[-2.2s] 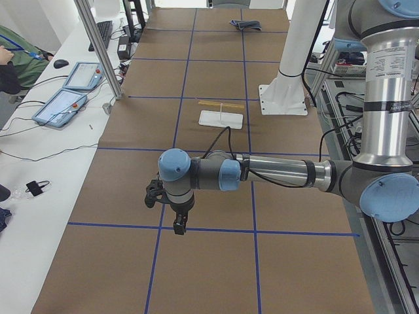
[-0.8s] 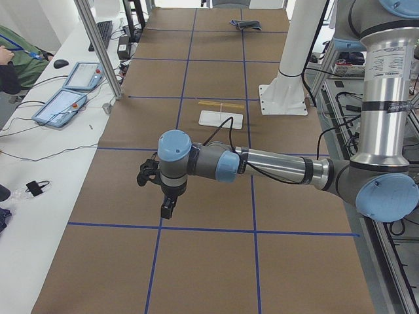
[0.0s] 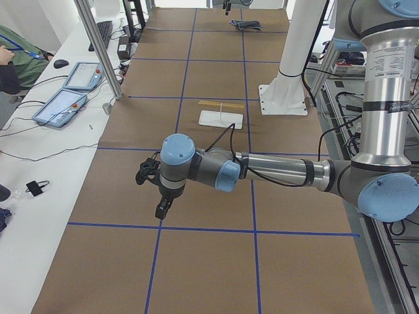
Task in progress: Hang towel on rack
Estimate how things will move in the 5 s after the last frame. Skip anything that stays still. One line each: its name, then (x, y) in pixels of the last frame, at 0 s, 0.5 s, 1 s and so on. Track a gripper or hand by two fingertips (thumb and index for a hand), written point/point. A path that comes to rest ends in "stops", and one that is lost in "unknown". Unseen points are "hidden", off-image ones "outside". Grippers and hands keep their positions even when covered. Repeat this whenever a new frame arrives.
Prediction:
grey and blue towel: (247, 25) (247, 25) (247, 25) (247, 25) (247, 25) (247, 25) (247, 25) (240, 24) (228, 24) (213, 29) (198, 34)
human hand on the left: (3, 46)/(14, 54) (3, 46)/(13, 54) (5, 46)/(14, 54) (8, 46)/(17, 55) (12, 46)/(20, 55) (19, 53)/(23, 60) (26, 63)/(26, 66) (27, 61)/(28, 64) (24, 54)/(29, 59) stops
human hand on the right: (48, 58)/(53, 56) (48, 58)/(53, 56) (48, 58)/(53, 55) (48, 58)/(54, 55) (48, 58)/(54, 54) (40, 61)/(41, 61) (29, 65)/(26, 68) (28, 68)/(24, 75) (31, 71)/(28, 79) stops
robot's left gripper: (163, 215)/(174, 194) (162, 214)/(174, 194) (163, 215)/(174, 194) (163, 216)/(174, 195) (163, 216)/(174, 195) (163, 216)/(174, 195) (163, 217)/(174, 196) (163, 217)/(174, 196) (154, 206)/(167, 187) (144, 191)/(160, 173) (141, 160)/(156, 145)
robot's right gripper: (227, 15)/(224, 10) (235, 20)/(232, 16) (235, 21)/(233, 18) (234, 22)/(233, 19) (233, 22)/(232, 19) (232, 22)/(232, 20) (232, 21)/(232, 21) (229, 21)/(229, 21) (212, 15)/(212, 15) (190, 5)/(190, 5) (182, 10)/(182, 10)

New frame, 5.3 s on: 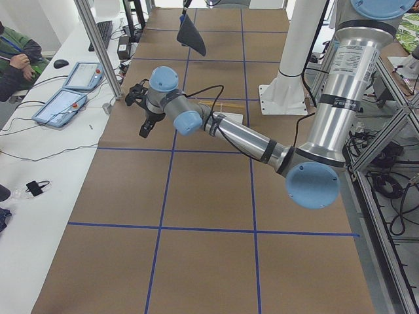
grey and blue towel: (191, 37) (192, 48) (195, 60) (201, 74) (203, 76) (204, 77) (203, 77) (202, 76) (201, 76) (196, 77) (191, 79)
robot's left gripper: (146, 135)/(157, 119) (167, 98)/(168, 80) (185, 76)/(180, 60) (194, 70)/(187, 55) (196, 67)/(188, 52) (195, 66)/(190, 54) (197, 64)/(193, 56) (196, 62)/(194, 59) (195, 60)/(195, 59) (194, 60)/(194, 60) (188, 62)/(188, 62)
robot's right gripper: (183, 15)/(183, 15) (186, 30)/(186, 30) (192, 40)/(192, 40) (196, 47)/(196, 47) (200, 51)/(199, 51) (200, 51)/(200, 50) (199, 50)/(199, 50) (200, 50)/(199, 50) (200, 50)/(200, 50) (205, 48)/(203, 48) (212, 47)/(208, 43)

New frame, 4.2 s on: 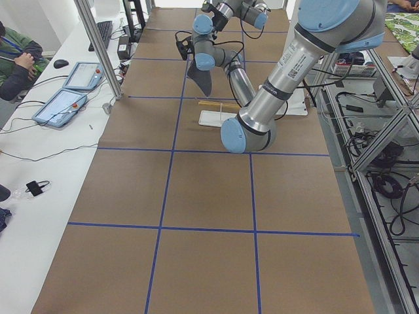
grey and blue towel: (200, 76) (194, 78) (193, 82) (200, 90) (208, 98) (209, 104) (207, 108) stops
robot's left gripper: (195, 60)/(195, 59) (192, 60)/(192, 60) (189, 64)/(189, 64) (200, 69)/(200, 68) (207, 83)/(207, 83) (207, 100)/(207, 100) (204, 113)/(204, 113) (199, 120)/(199, 114) (189, 130)/(192, 115) (164, 156)/(174, 142) (149, 205)/(162, 186)
robot's right gripper: (200, 50)/(200, 50) (209, 48)/(206, 47) (210, 44)/(207, 40) (197, 35)/(195, 28) (185, 27)/(182, 18) (183, 20)/(180, 11) (183, 17)/(180, 9) (183, 16)/(180, 8) (190, 12)/(188, 5) (201, 8)/(202, 1) (206, 5)/outside

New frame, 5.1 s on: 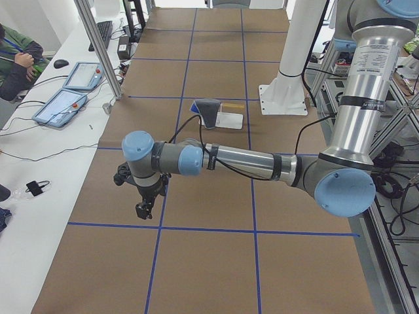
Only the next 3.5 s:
robot's left gripper: (150, 218)/(163, 197) (168, 242)/(177, 218) (182, 238)/(191, 214) stops

